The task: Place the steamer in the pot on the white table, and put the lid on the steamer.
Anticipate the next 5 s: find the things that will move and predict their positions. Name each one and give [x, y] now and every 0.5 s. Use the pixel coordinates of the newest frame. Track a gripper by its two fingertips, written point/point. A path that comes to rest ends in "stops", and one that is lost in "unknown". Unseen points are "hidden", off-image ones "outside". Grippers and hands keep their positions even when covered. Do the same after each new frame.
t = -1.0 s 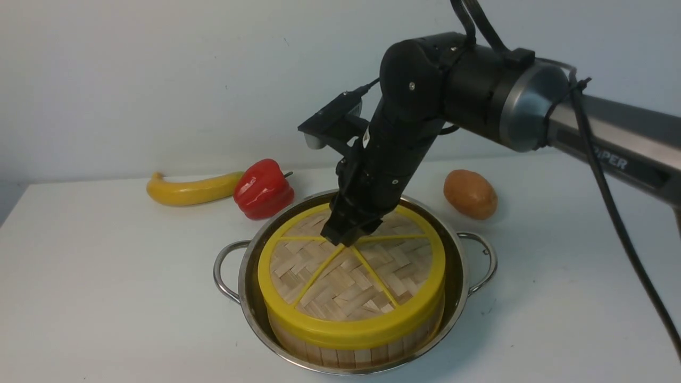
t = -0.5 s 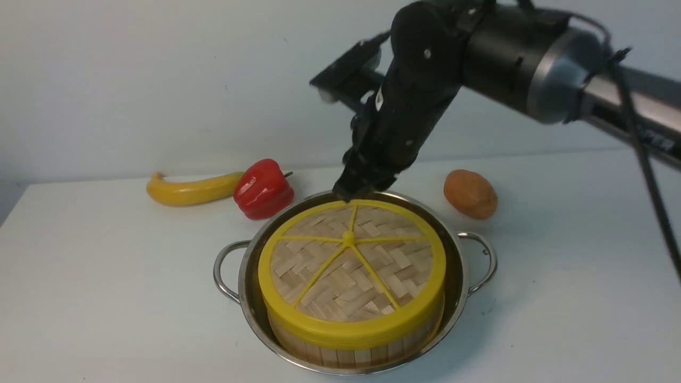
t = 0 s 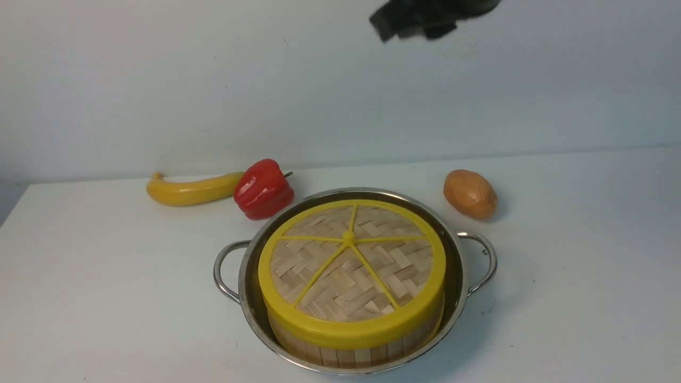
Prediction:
robot's right gripper: [405, 17]/[423, 7] outside outside outside outside outside outside outside stops

